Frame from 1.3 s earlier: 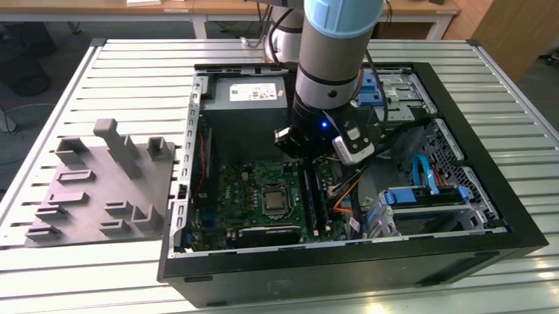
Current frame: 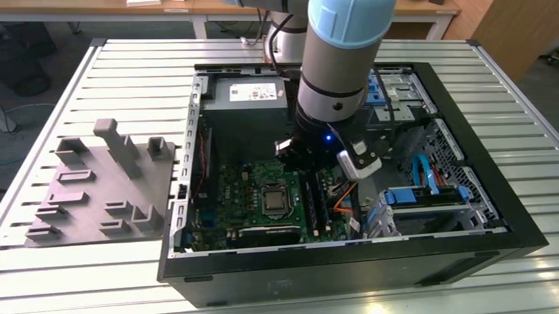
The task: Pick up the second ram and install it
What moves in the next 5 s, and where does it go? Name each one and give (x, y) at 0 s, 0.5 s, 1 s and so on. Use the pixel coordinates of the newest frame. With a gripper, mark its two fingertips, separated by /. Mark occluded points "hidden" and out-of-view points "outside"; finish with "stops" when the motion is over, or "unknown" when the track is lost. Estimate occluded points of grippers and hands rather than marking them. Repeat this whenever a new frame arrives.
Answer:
gripper: (309, 180)/(309, 180) (310, 189)/(310, 189) (312, 199)/(312, 199) (313, 207)/(313, 207) (314, 215)/(314, 215) (314, 220)/(314, 220) (314, 221)/(314, 221) (315, 222)/(315, 222) (316, 223)/(316, 223) (317, 220)/(317, 220) (316, 212)/(316, 212)

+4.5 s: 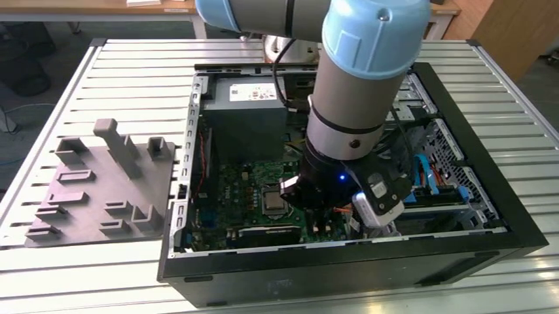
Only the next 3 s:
gripper: (317, 220)/(317, 220) (316, 212)/(316, 212) (314, 200)/(314, 200) (312, 189)/(311, 189) (312, 181)/(311, 181) (313, 174)/(313, 174) (314, 168)/(314, 168)

